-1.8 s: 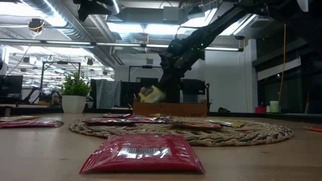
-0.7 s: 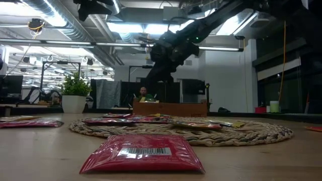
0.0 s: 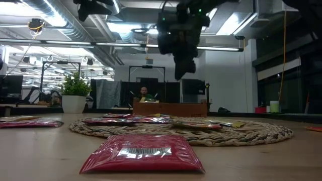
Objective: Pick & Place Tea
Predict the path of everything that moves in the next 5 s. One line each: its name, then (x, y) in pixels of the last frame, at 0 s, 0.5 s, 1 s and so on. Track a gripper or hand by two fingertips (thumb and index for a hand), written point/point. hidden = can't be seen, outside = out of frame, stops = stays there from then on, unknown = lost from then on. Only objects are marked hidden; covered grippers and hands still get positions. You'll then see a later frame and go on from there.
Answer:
yellow and green tea packet: (226, 124) (226, 124) (226, 124) (226, 124) (226, 124) (226, 124) (226, 124) (225, 123) (225, 123) (221, 120) (197, 81)
robot's right gripper: (177, 79)/(177, 79) (193, 75)/(193, 78) (192, 39)/(194, 50) (210, 41)/(214, 54) (229, 64)/(226, 72) (226, 89)/(217, 94) (217, 106)/(212, 109) (217, 121)/(212, 122) (218, 123)/(213, 124) (217, 124)/(216, 124) (192, 85)/(192, 85)

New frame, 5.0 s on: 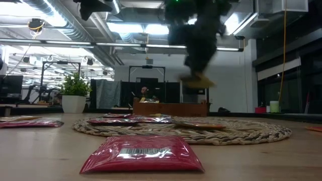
yellow and green tea packet: (197, 81) (162, 19) (159, 5) (155, 1) hidden hidden hidden hidden (149, 2) (145, 9) (144, 15)
robot's left gripper: (113, 10)/(113, 0) outside outside outside outside outside outside outside outside (135, 5)/(135, 5) (134, 12)/(134, 12)
robot's right gripper: (192, 85)/(192, 85) (160, 28)/(160, 29) (158, 12)/(158, 13) (156, 5)/(157, 6) outside outside outside outside outside outside outside/(149, 7)

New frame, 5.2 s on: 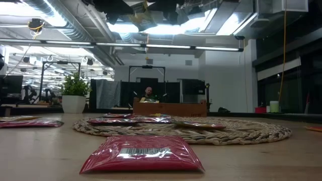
yellow and green tea packet: (143, 17) (140, 20) (140, 20) (139, 23) (138, 26) (137, 29) (137, 29) (136, 34) (143, 43) (144, 47) (139, 57)
hand on the left: outside outside outside outside outside outside outside outside (299, 92)/(302, 96) (271, 96)/(271, 100) (279, 110)/(275, 112)
robot's left gripper: (133, 13)/(133, 13) (131, 15)/(131, 15) (131, 15)/(131, 15) (129, 21)/(129, 21) (129, 22)/(129, 22) (129, 24)/(129, 24) (129, 24)/(129, 24) (129, 25)/(128, 25) (124, 23)/(124, 23) (120, 18)/(120, 18) (120, 18)/(120, 18)
robot's right gripper: (148, 1)/(148, 8) (148, 6)/(148, 12) (144, 5)/(144, 11) (144, 6)/(144, 12) (141, 15)/(142, 21) (140, 16)/(140, 21) (139, 16)/(139, 17) (141, 23)/(141, 23) (147, 34)/(147, 34) (145, 37)/(145, 37) (142, 48)/(142, 48)

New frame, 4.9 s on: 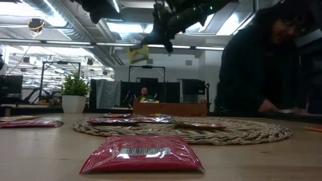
yellow and green tea packet: (138, 54) (141, 68) (150, 79) (149, 87) (149, 91) (149, 94) (149, 95) (149, 98) (149, 102) stops
robot's right gripper: (142, 44)/(142, 44) (146, 58)/(146, 58) (155, 70)/(155, 70) (153, 77)/(153, 77) (154, 84)/(154, 84) (153, 87)/(153, 87) (153, 87)/(153, 87) (154, 89)/(155, 90) (151, 84)/(152, 87) (143, 69)/(143, 69) (155, 75)/(155, 75)

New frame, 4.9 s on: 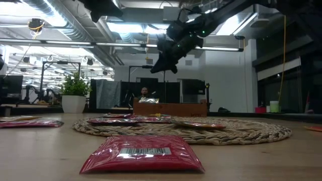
robot's right gripper: (151, 72)/(151, 72) (159, 86)/(159, 86) (157, 96)/(157, 96) (155, 98)/(155, 98) (155, 97)/(155, 97) (155, 99)/(155, 99) (152, 98)/(152, 98) (151, 90)/(151, 90) (150, 86)/(150, 86) (147, 91)/(147, 91) (148, 87)/(148, 87)

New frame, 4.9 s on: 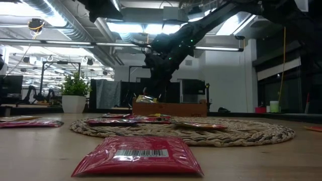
wooden tea box: (170, 109) (170, 109) (170, 109) (170, 109) (170, 109) (170, 109) (169, 109) (167, 109) (164, 109) stops
robot's left gripper: (123, 19)/(123, 19) (132, 40)/(132, 40) (140, 68)/(140, 68) (143, 87)/(143, 87) (144, 96)/(144, 96) (144, 97)/(144, 97) (144, 105)/(144, 105) (143, 109)/(143, 109) (142, 105)/(142, 105) (152, 83)/(152, 83) (159, 45)/(159, 45)
robot's right gripper: (145, 92)/(145, 92) (161, 46)/(161, 46) (173, 14)/(173, 14) (182, 6)/(182, 6) (185, 8)/(185, 8) (185, 8)/(185, 8) (185, 8)/(185, 8) (185, 7)/(185, 8) (185, 7)/(185, 8) (184, 7)/(184, 8) (188, 10)/(188, 10)

